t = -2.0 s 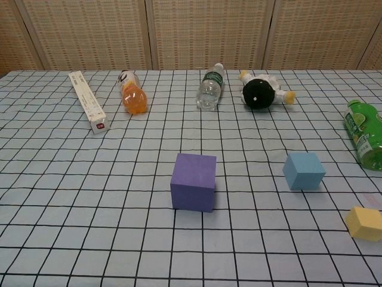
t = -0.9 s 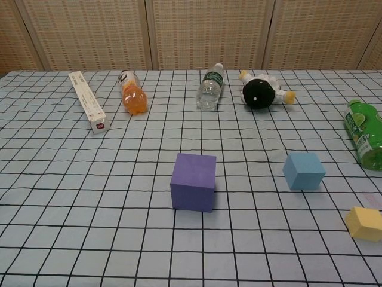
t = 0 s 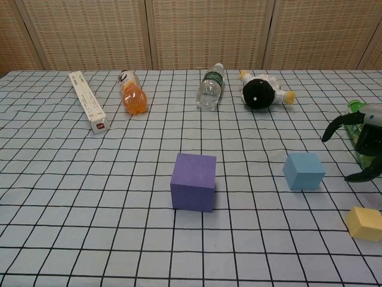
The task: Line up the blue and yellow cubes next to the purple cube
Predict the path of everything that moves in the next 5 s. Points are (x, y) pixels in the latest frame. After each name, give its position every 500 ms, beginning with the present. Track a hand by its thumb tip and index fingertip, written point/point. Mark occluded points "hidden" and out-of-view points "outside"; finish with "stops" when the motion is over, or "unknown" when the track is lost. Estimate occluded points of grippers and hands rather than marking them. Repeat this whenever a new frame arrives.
blue cube: (304, 171) (304, 171) (303, 171) (297, 167) (266, 164) (237, 174) (232, 179) (233, 183) (231, 188) stops
robot hand: (345, 179)/(324, 141) (315, 183)/(301, 151) (307, 181)/(297, 154) (299, 176)/(295, 151) (269, 173)/(264, 147) (239, 183)/(236, 158) (233, 188)/(229, 162) (235, 192)/(230, 165) (231, 197)/(227, 170) (228, 197)/(220, 169) (243, 195)/(224, 145)

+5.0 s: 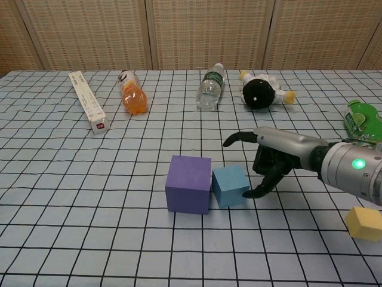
purple cube: (189, 185) (189, 185) (189, 185) (189, 185) (188, 185) (187, 184) (180, 185) stops
blue cube: (230, 187) (230, 187) (230, 187) (229, 188) (226, 189) (224, 188) (215, 189) stops
robot hand: (243, 195)/(224, 145) (264, 177)/(250, 152) (261, 162)/(247, 177) (259, 167)/(245, 184) (255, 172)/(242, 189) (252, 170)/(239, 187) (246, 173)/(232, 191) (263, 154)/(254, 151) (338, 187)/(320, 162) (380, 221)/(357, 189) (381, 233)/(367, 202)

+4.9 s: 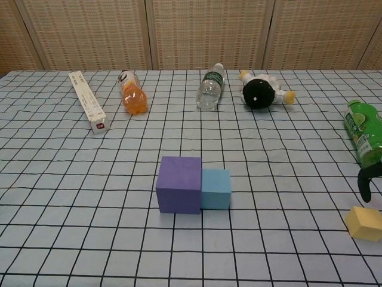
yellow cube: (366, 224) (366, 224) (367, 225) (368, 227) (368, 228) (364, 228) (364, 228) (362, 229) (332, 206) (284, 193) (265, 187)
robot hand: (381, 233)/(367, 202) (381, 234)/(365, 206) (381, 236)/(367, 211) (381, 237)/(370, 215) (381, 237)/(371, 215) (381, 237)/(353, 208) (378, 239)/(352, 213) (375, 241)/(352, 216) (342, 217)/(325, 195) (290, 203)/(279, 184) (270, 196)/(263, 177)

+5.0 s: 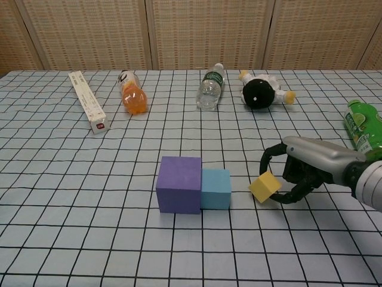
yellow cube: (265, 187) (253, 185) (248, 185) (244, 184) (244, 188) (244, 190) (244, 190) (244, 192) (244, 193) (242, 193) (240, 193)
robot hand: (270, 196)/(263, 177) (255, 194)/(253, 173) (250, 194)/(249, 173) (246, 192)/(245, 171) (251, 197)/(244, 169) (263, 194)/(252, 165) (275, 178)/(258, 173) (276, 170)/(256, 184) (275, 172)/(256, 189) (273, 179)/(255, 196) (269, 183)/(252, 201)

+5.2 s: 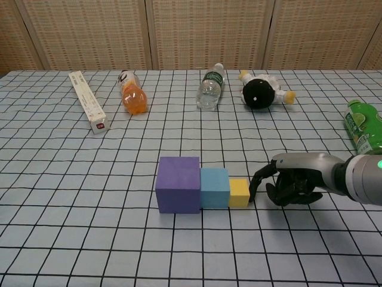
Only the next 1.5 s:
robot hand: (268, 184)/(251, 202) (267, 182)/(249, 199) (281, 180)/(264, 188) (335, 167)/(317, 143)

